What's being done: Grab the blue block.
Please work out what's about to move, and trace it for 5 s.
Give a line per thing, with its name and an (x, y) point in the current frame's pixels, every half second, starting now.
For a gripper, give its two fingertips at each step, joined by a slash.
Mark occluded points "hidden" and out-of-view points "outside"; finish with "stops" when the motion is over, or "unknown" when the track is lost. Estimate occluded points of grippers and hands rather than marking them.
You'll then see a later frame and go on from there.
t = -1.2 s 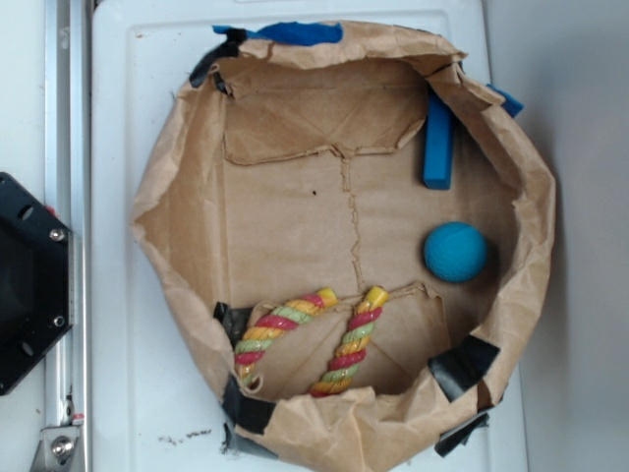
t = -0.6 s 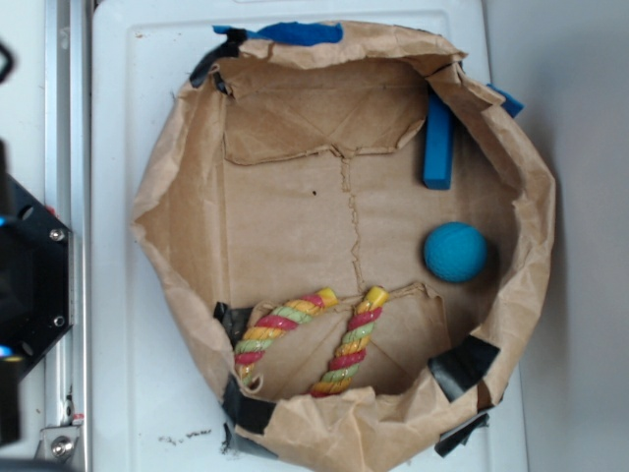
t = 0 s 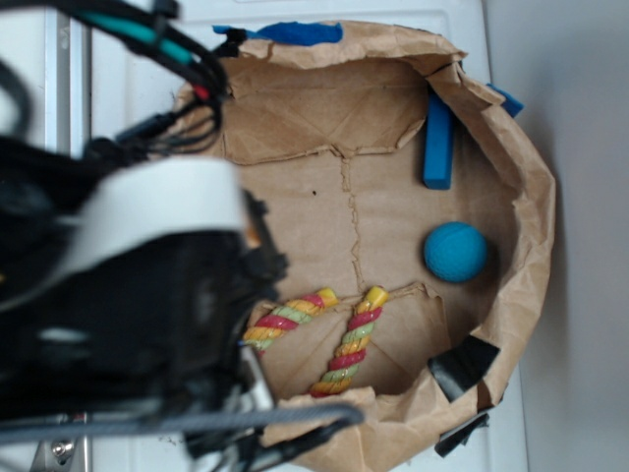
robot's right gripper: (193, 211)/(247, 342) (243, 201)/(312, 289) (259, 155)/(336, 218) (265, 151)/(345, 210) (266, 151)/(345, 210) (333, 143)/(417, 192) (369, 129)/(452, 175) (330, 138)/(406, 191) (332, 134)/(408, 181) (363, 127)/(444, 169) (377, 140)/(458, 180)

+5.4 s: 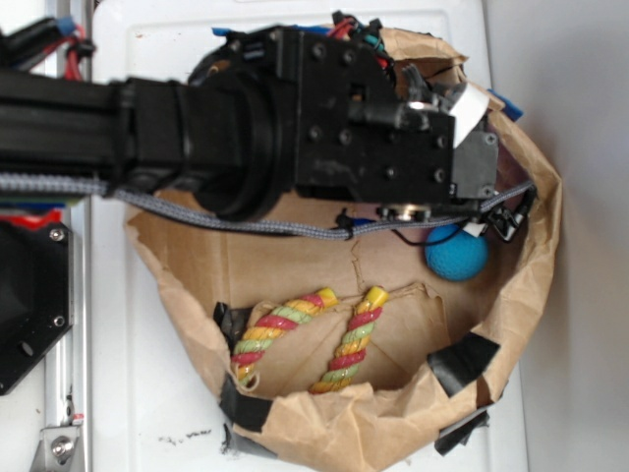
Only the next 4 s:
blue rectangular block: hidden hidden hidden hidden hidden hidden hidden (354, 195) (301, 197)
blue dimpled ball: (456, 251) (456, 242) (456, 233) (456, 235) (455, 234) (450, 232) (452, 239) (454, 246) (449, 221)
robot's right gripper: (377, 142)/(456, 180) (371, 133)/(451, 164) (371, 131)/(453, 157) (374, 128)/(455, 152) (383, 140)/(453, 162) (398, 146)/(439, 158) (388, 148)/(430, 165) (320, 174)/(356, 213) (253, 166)/(274, 220)

